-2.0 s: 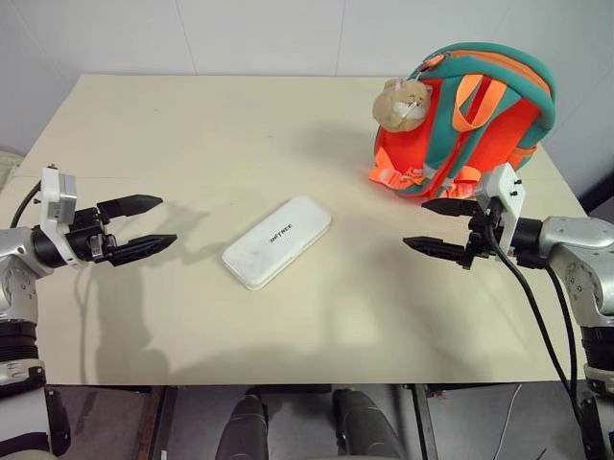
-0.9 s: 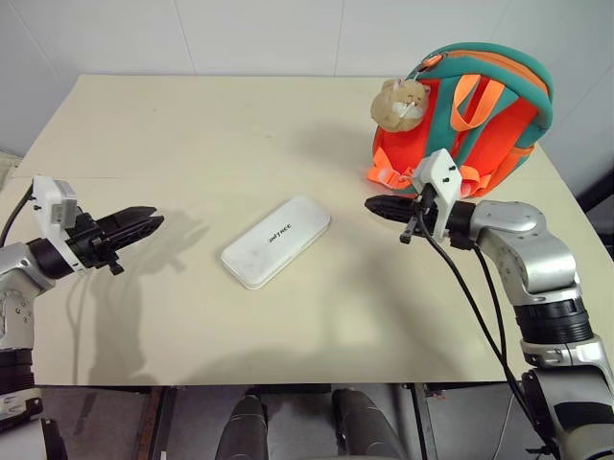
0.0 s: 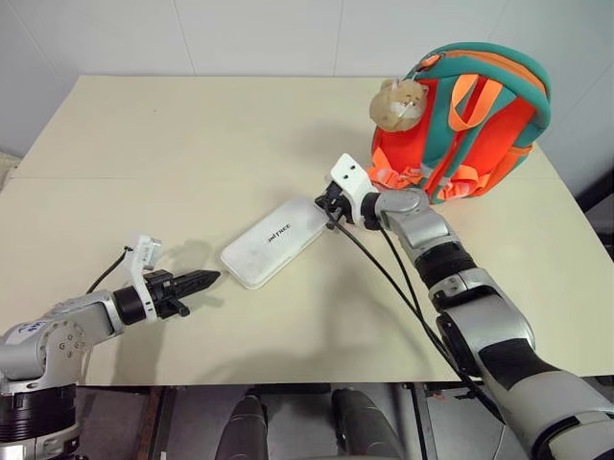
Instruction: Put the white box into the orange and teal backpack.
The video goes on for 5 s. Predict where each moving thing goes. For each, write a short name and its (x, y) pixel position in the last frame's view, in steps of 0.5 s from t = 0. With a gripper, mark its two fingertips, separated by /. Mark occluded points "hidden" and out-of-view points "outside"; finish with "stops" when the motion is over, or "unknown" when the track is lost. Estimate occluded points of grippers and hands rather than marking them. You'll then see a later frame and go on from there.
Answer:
white box: (276, 242) (277, 244) (278, 242) (278, 238) (278, 239) (279, 243) (283, 250) (289, 261) (297, 275) (301, 282) (305, 280)
left gripper: (221, 274)/(217, 274) (229, 274)/(225, 273) (234, 269)/(230, 268) (232, 265)/(229, 264) (233, 269)/(229, 268) (232, 269)/(229, 268) (229, 267)/(225, 265) (230, 270)/(226, 268) (236, 278)/(232, 276) (240, 281)/(236, 279) (243, 294)/(239, 291)
right gripper: (315, 201)/(318, 199) (319, 208)/(322, 207) (315, 219)/(318, 218) (324, 213)/(327, 211) (328, 203)/(331, 201) (324, 210)/(327, 208) (336, 230)/(339, 227) (346, 254)/(349, 251) (357, 272)/(360, 269) (362, 281)/(365, 278) (363, 271)/(366, 268)

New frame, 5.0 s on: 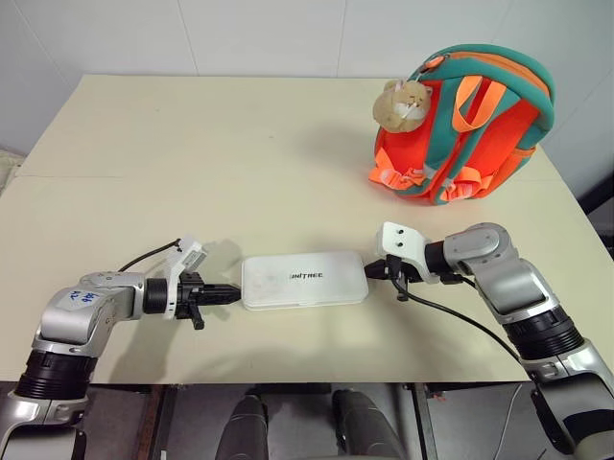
white box: (305, 280) (305, 280) (305, 280) (305, 280) (305, 280) (300, 281) (299, 280) (298, 273) (290, 242) (284, 216) (286, 211)
left gripper: (243, 294)/(239, 291) (219, 282)/(215, 281) (224, 270)/(214, 265) (230, 257)/(212, 249) (244, 280)/(232, 287) (255, 274)/(243, 283) (262, 276)/(248, 284) (260, 268)/(250, 276) (252, 241)/(244, 250) (245, 218)/(238, 229) (246, 211)/(239, 223)
right gripper: (363, 271)/(366, 268) (378, 259)/(380, 253) (373, 269)/(377, 247) (368, 279)/(374, 241) (365, 279)/(368, 238) (359, 276)/(363, 235) (359, 276)/(362, 234) (359, 271)/(363, 230) (368, 242)/(383, 205) (429, 176)/(459, 153) (448, 172)/(473, 157)

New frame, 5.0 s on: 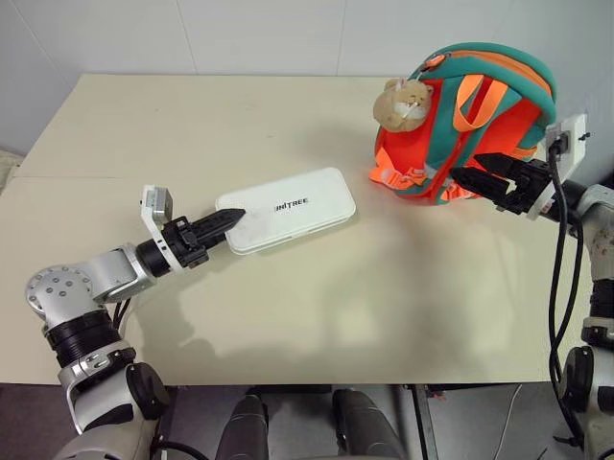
white box: (286, 211) (284, 209) (284, 214) (266, 203) (240, 194) (219, 183) (208, 158) (203, 172) (185, 149) (188, 161) (247, 186)
orange and teal backpack: (463, 123) (463, 120) (461, 121) (457, 123) (419, 153) (377, 189) (378, 219) (383, 218) (379, 215) (376, 211) (376, 211)
plush hamster zipper charm: (401, 104) (400, 99) (397, 101) (383, 97) (337, 142) (289, 196) (301, 236) (316, 243) (313, 242) (293, 233) (283, 230)
left gripper: (246, 211)/(239, 223) (244, 210)/(237, 222) (246, 216)/(238, 228) (229, 206)/(223, 218) (206, 195)/(201, 208) (187, 184)/(184, 196) (164, 164)/(159, 173) (147, 177)/(140, 168) (124, 154)/(119, 140) (125, 167)/(118, 147) (181, 190)/(176, 164)
right gripper: (448, 172)/(473, 157) (415, 153)/(441, 149) (418, 146)/(436, 145) (393, 128)/(413, 133) (372, 170)/(393, 166) (352, 223)/(374, 209) (366, 284)/(384, 263) (373, 275)/(389, 257) (369, 270)/(386, 252) (344, 261)/(363, 245) (340, 261)/(360, 244)

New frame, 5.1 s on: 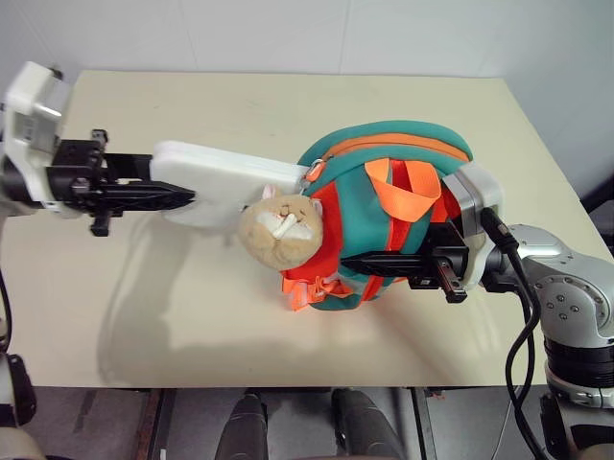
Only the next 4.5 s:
orange and teal backpack: (376, 211) (372, 211) (369, 211) (367, 211) (367, 209) (367, 207) (364, 207) (361, 208) stops
plush hamster zipper charm: (281, 230) (281, 230) (279, 229) (278, 228) (279, 225) (291, 222) (272, 207) (250, 208) (242, 225) (235, 243)
left gripper: (196, 195)/(190, 168) (246, 201)/(244, 170) (277, 209)/(279, 172) (294, 214)/(295, 172) (251, 210)/(238, 164) (284, 239)/(271, 195) (267, 223)/(261, 195) (241, 216)/(237, 197) (232, 232)/(230, 213) (224, 248)/(222, 229)
right gripper: (341, 262)/(360, 244) (338, 261)/(358, 244) (335, 260)/(355, 243) (333, 258)/(353, 242) (334, 255)/(354, 240) (334, 251)/(354, 237) (335, 250)/(355, 235) (337, 252)/(356, 237) (340, 254)/(359, 240) (343, 257)/(361, 243)

